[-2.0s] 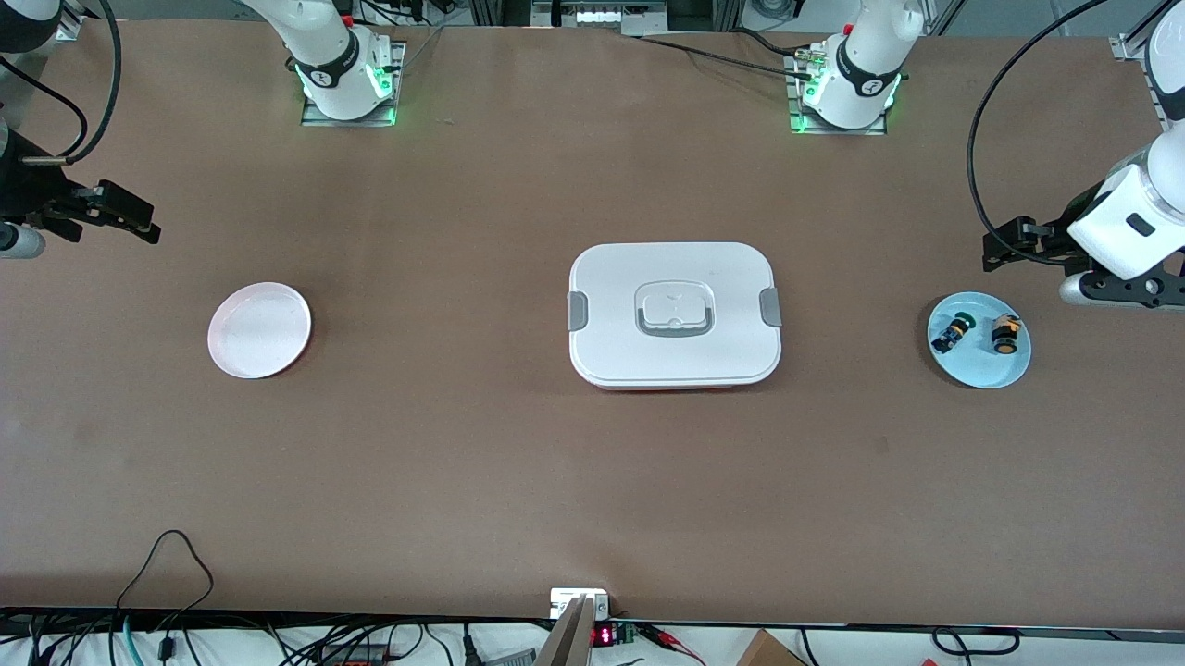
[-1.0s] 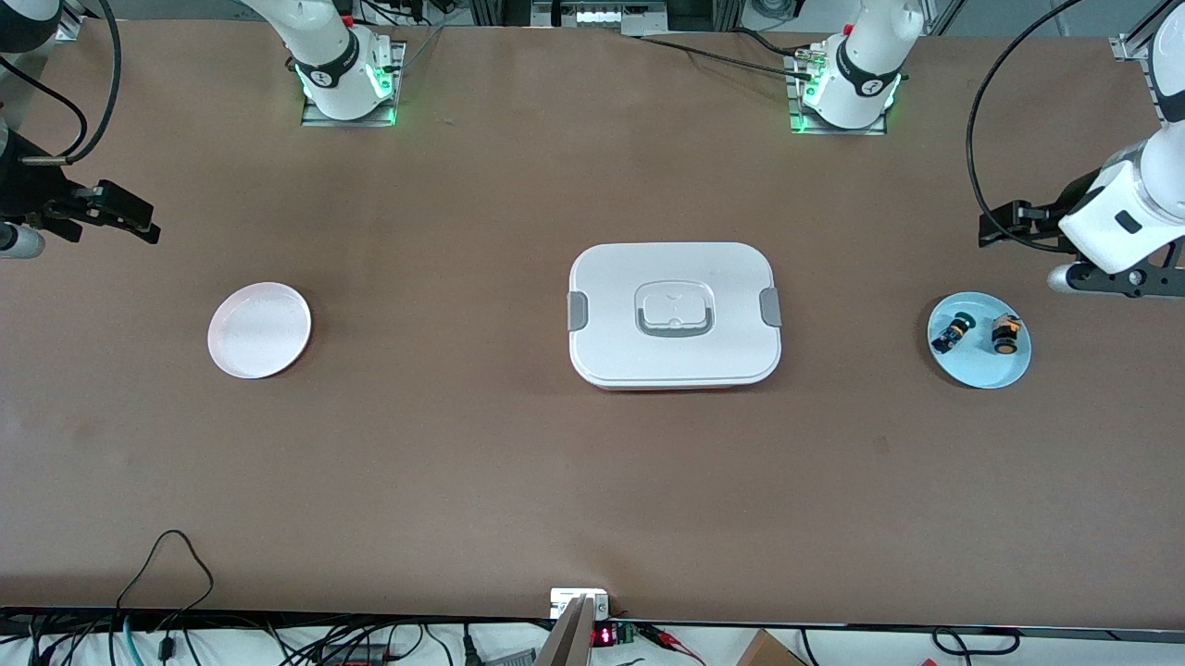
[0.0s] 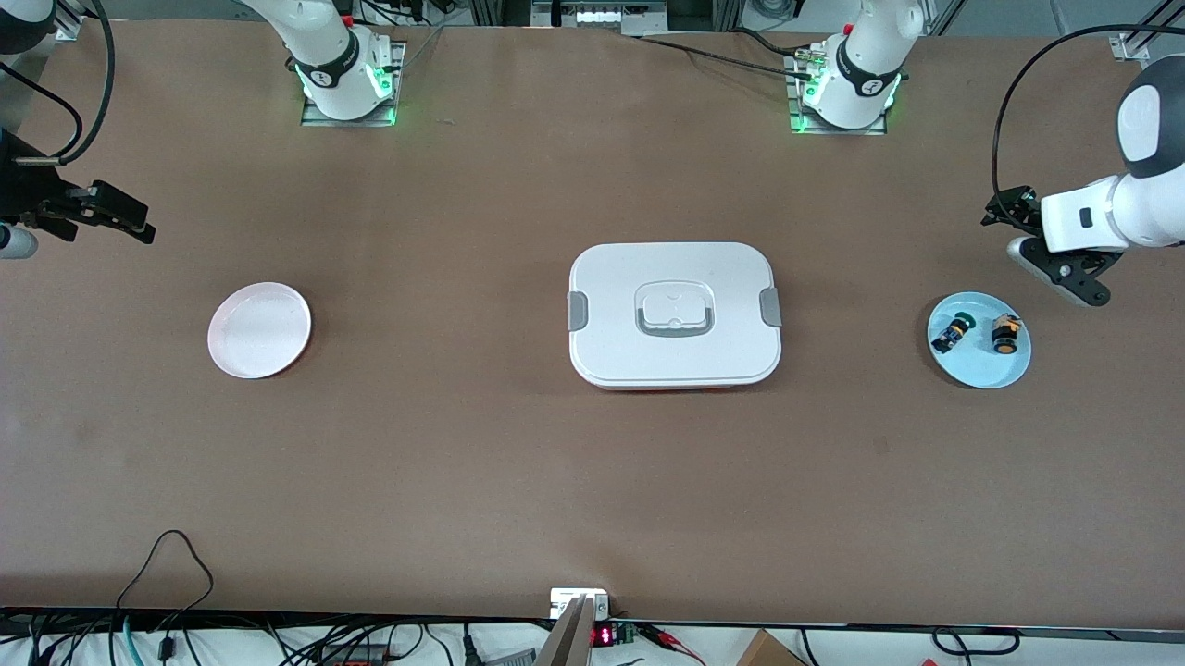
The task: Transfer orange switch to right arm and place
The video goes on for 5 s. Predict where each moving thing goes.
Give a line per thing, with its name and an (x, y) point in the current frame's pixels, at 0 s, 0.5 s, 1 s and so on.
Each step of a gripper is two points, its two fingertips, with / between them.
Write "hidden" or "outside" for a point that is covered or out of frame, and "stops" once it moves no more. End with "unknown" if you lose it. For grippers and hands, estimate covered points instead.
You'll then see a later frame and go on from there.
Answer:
robot's left gripper: (986, 221)/(1033, 255) (1012, 238)/(1039, 287) (1038, 275)/(1041, 326) (1036, 299)/(1024, 344) (1021, 304)/(1011, 343) (1013, 309)/(1006, 348) (1012, 317)/(1005, 356) (1008, 321)/(1002, 359) (1007, 323)/(1000, 360) (1002, 331)/(996, 359) (1005, 337)/(1002, 367)

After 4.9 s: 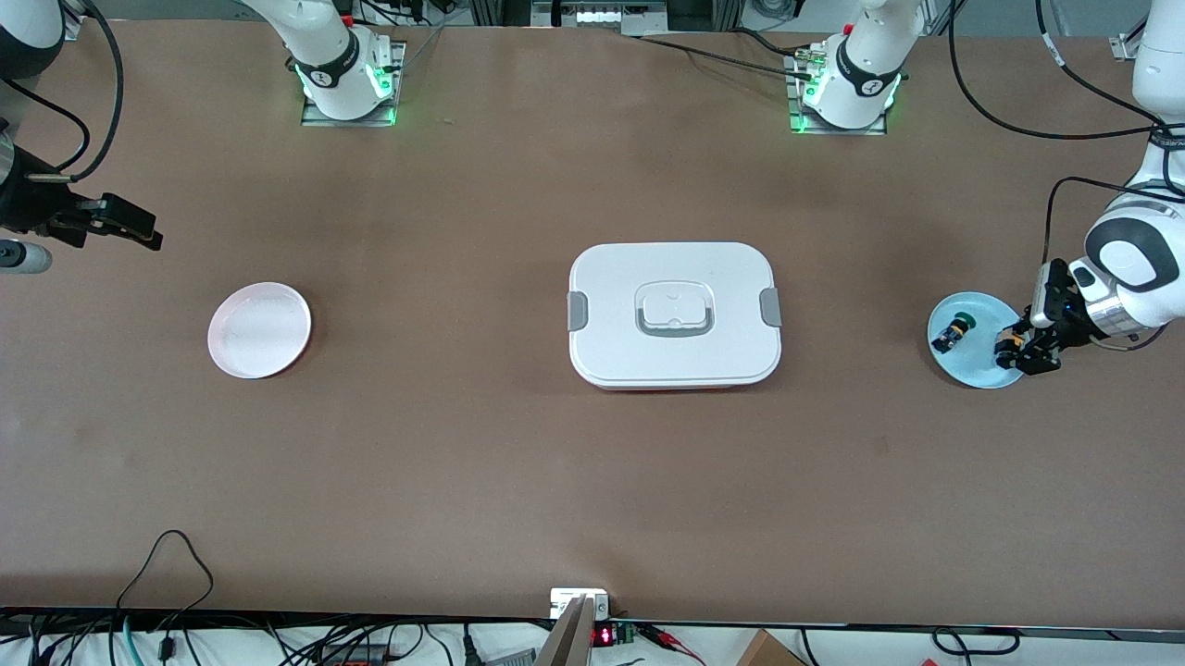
orange and black switch: (1009, 348) (966, 337) (922, 326) (783, 288) (652, 262) (532, 246) (482, 249) stops
robot's left gripper: (1005, 336)/(1001, 365) (998, 329)/(998, 362) (920, 307)/(916, 347) (795, 261)/(782, 308) (621, 234)/(609, 288) (504, 213)/(500, 270) (465, 216)/(467, 274) (467, 224)/(469, 283) stops
robot's right gripper: (84, 241)/(154, 245) (69, 240)/(138, 245) (149, 237)/(201, 232) (236, 239)/(267, 223) (336, 228)/(350, 211) (390, 231)/(389, 222) (446, 226)/(445, 231) (468, 224)/(466, 232) (475, 234)/(468, 248) (477, 234)/(469, 247) (485, 233)/(476, 243)

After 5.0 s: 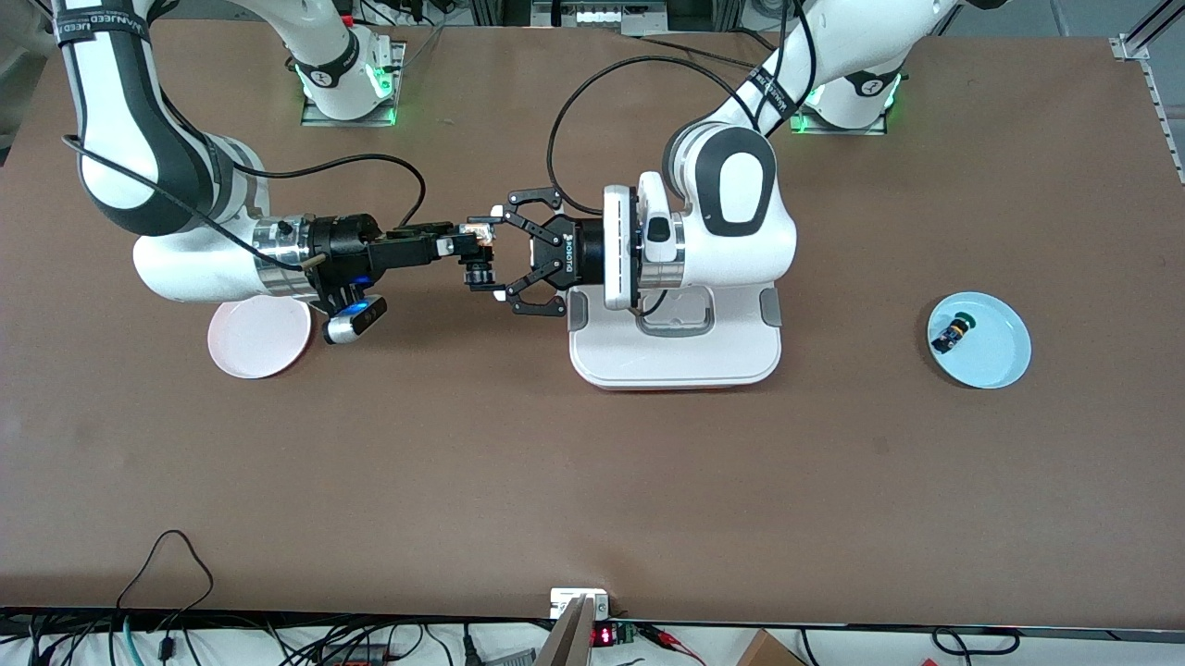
orange and black switch: (478, 257) (478, 258) (478, 259) (479, 259) (475, 260) (463, 263) (445, 265) (400, 268) (355, 270) (307, 278) (257, 295)
robot's left gripper: (467, 225)/(470, 285) (468, 228)/(471, 287) (468, 229)/(471, 288) (470, 223)/(474, 293) (490, 236)/(496, 316) (591, 272)/(589, 353) (760, 297)/(747, 371) (886, 298)/(874, 364) (958, 316)/(955, 378) (1030, 336)/(1040, 399) (1043, 344)/(1057, 410)
robot's right gripper: (485, 233)/(477, 243) (491, 242)/(485, 245) (490, 243)/(486, 245) (491, 243)/(487, 245) (491, 246)/(487, 248) (483, 251)/(479, 253) (459, 253)/(460, 253) (417, 262)/(424, 258) (362, 263)/(374, 256) (295, 270)/(309, 259) (245, 291)/(259, 277)

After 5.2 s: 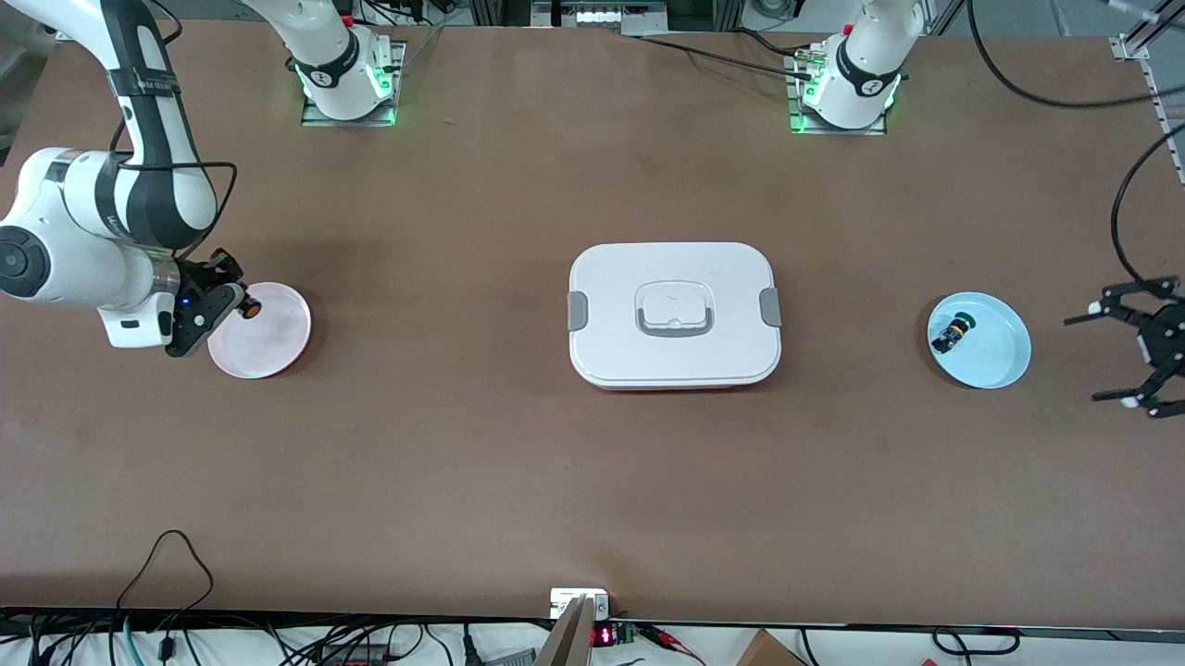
orange and black switch: (239, 302) (244, 308) (249, 315) (255, 321) stops
robot's left gripper: (1065, 326)/(1089, 395) (1088, 244)/(1145, 301) (1037, 207)/(1105, 240) (996, 214)/(1062, 232) (954, 221)/(1018, 217) (968, 230)/(1032, 221) (990, 231)/(1059, 222) stops
robot's right gripper: (225, 301)/(238, 287) (220, 320)/(230, 304) (238, 325)/(244, 309) (238, 333)/(244, 317) (245, 336)/(250, 320) (234, 347)/(246, 311) (200, 353)/(229, 307) (181, 342)/(227, 303) (200, 306)/(254, 288) (185, 266)/(243, 260) (78, 246)/(151, 252)

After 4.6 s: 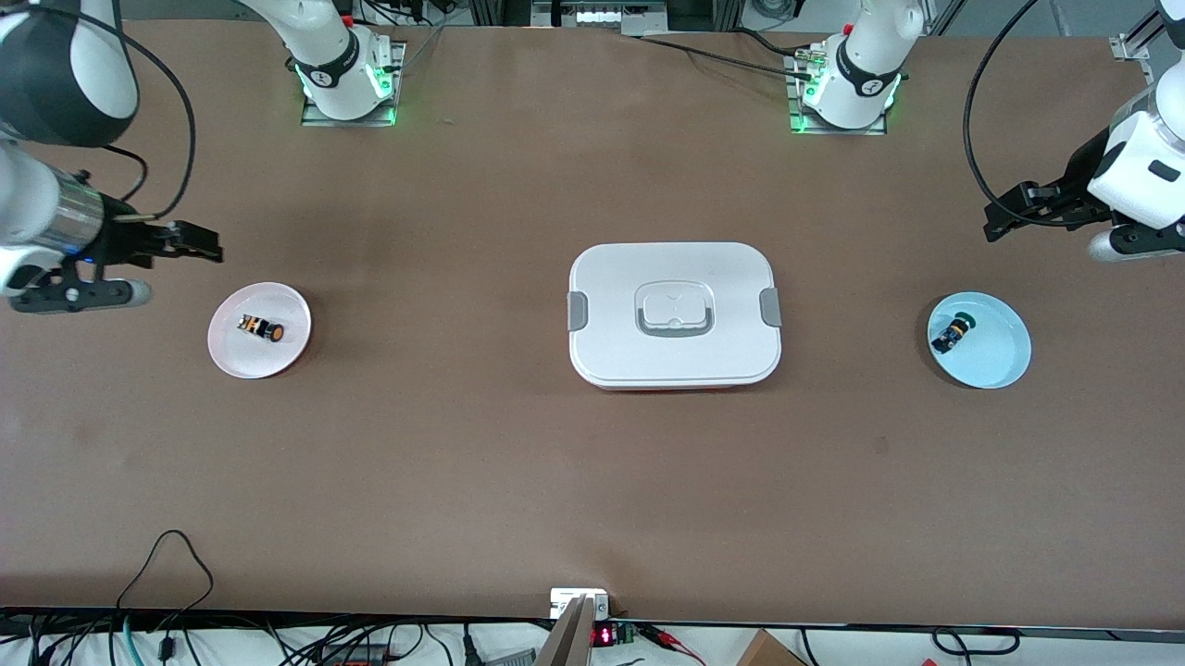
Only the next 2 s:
robot's right gripper: (147, 262)/(212, 257) (60, 236)/(129, 248) (63, 243)/(130, 254) (66, 229)/(135, 237) (66, 234)/(137, 240)

